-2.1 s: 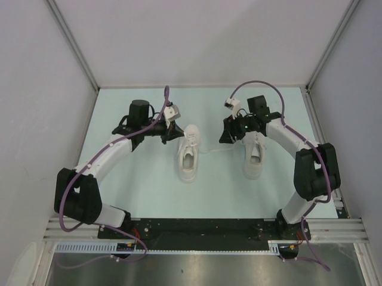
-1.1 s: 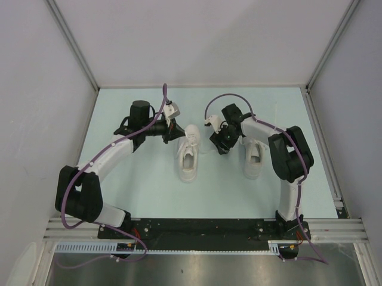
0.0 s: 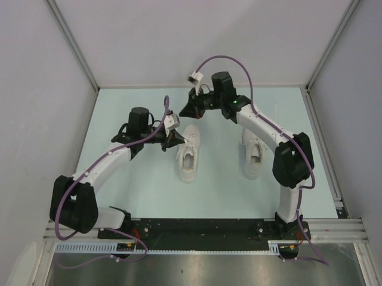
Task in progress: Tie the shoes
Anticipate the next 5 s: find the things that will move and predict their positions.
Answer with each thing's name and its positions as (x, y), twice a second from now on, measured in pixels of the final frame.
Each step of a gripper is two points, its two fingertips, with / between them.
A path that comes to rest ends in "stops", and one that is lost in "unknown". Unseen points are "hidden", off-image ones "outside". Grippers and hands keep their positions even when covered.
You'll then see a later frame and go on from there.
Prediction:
white shoelace: (188, 142) (184, 145) (183, 148) (183, 148) (183, 148) (183, 148) (183, 148) (183, 148) (184, 147) (186, 144) (190, 149)
robot's left gripper: (186, 141)/(186, 141) (186, 146)/(186, 146) (185, 143)/(185, 143) (185, 140)/(185, 140) (185, 138)/(185, 138) (161, 138)/(164, 145) (170, 157)/(169, 162) (169, 160)/(168, 164) (168, 149)/(168, 149) (174, 137)/(174, 137) (209, 167)/(209, 167)
robot's right gripper: (180, 114)/(180, 114) (166, 138)/(167, 137) (188, 118)/(190, 115) (191, 134)/(193, 131) (187, 140)/(187, 140) (189, 143)/(189, 143) (190, 144)/(190, 144) (190, 144)/(190, 144) (189, 143)/(189, 143) (187, 139)/(187, 139) (186, 141)/(186, 141)

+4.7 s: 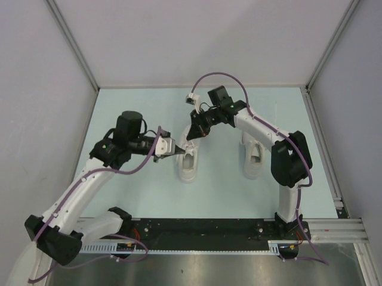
white shoelace: (188, 147) (192, 150) (194, 153) stops
robot's left gripper: (186, 152)/(186, 152) (222, 168)/(222, 168) (225, 165)/(224, 167) (181, 135)/(183, 144) (175, 143)/(179, 150) (165, 142)/(169, 149) (164, 144)/(168, 150) (165, 143)/(169, 149) (165, 143)/(169, 148) (168, 143)/(171, 148) (175, 140)/(179, 147)
robot's right gripper: (187, 139)/(187, 139) (186, 142)/(186, 142) (190, 143)/(190, 143) (186, 146)/(186, 146) (182, 148)/(182, 148) (175, 155)/(175, 155) (176, 158)/(177, 155) (178, 161)/(179, 153) (179, 157)/(180, 149) (189, 128)/(190, 126) (188, 132)/(189, 130)

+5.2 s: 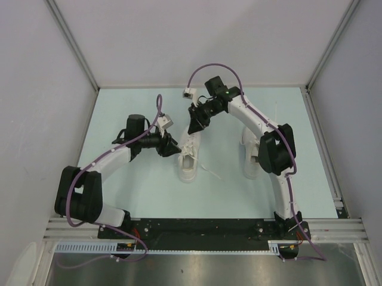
robot's left gripper: (178, 144)/(182, 150) (179, 149)/(180, 151) (179, 151)/(179, 152) (179, 152)/(179, 153) (178, 153)/(179, 154) (178, 154)/(178, 154) (178, 154)/(178, 154) (178, 154)/(178, 154) (178, 154)/(178, 154) (178, 154)/(178, 154) (177, 156)/(178, 158)
robot's right gripper: (188, 133)/(189, 131) (187, 139)/(187, 136) (185, 143)/(185, 139) (184, 144)/(184, 143) (185, 140)/(185, 140) (186, 141)/(186, 139) (181, 142)/(181, 138) (181, 145)/(181, 142) (182, 145)/(182, 143) (182, 143)/(182, 143) (187, 139)/(187, 139)

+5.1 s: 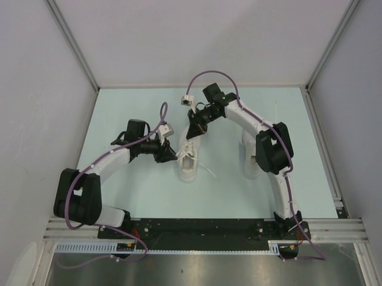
robot's left gripper: (176, 154)/(177, 157) (179, 138)/(182, 142) (181, 144)/(184, 146) (184, 144)/(184, 144) (185, 142)/(185, 142) (185, 142)/(185, 142) (186, 139)/(186, 139) (187, 141)/(187, 141) (188, 140)/(188, 140) (188, 141)/(188, 141) (188, 145)/(188, 145)
robot's right gripper: (187, 138)/(187, 138) (187, 137)/(187, 137) (199, 140)/(200, 137) (204, 153)/(206, 149) (201, 161)/(203, 157) (196, 158)/(197, 156) (197, 152)/(197, 152) (193, 144)/(193, 144) (189, 145)/(189, 145) stops

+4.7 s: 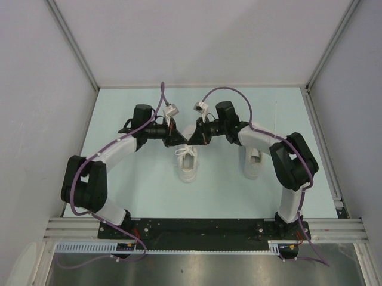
robot's left gripper: (188, 142)/(188, 142) (185, 143)/(187, 146) (177, 137)/(178, 139) (184, 143)/(184, 143) (185, 146)/(185, 146) (183, 147)/(183, 148) (186, 147)/(186, 147) stops

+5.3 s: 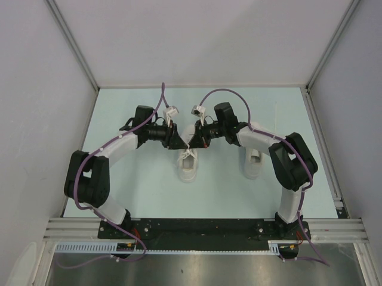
robot's right gripper: (187, 147)/(187, 147) (187, 146)/(187, 146) (190, 143)/(190, 143) (192, 140)/(193, 138) (186, 143)/(188, 140) (186, 144)/(186, 143) (189, 142)/(189, 142) (191, 142)/(192, 141) (193, 140)/(197, 134) (185, 137)/(187, 133) (187, 142)/(189, 139)

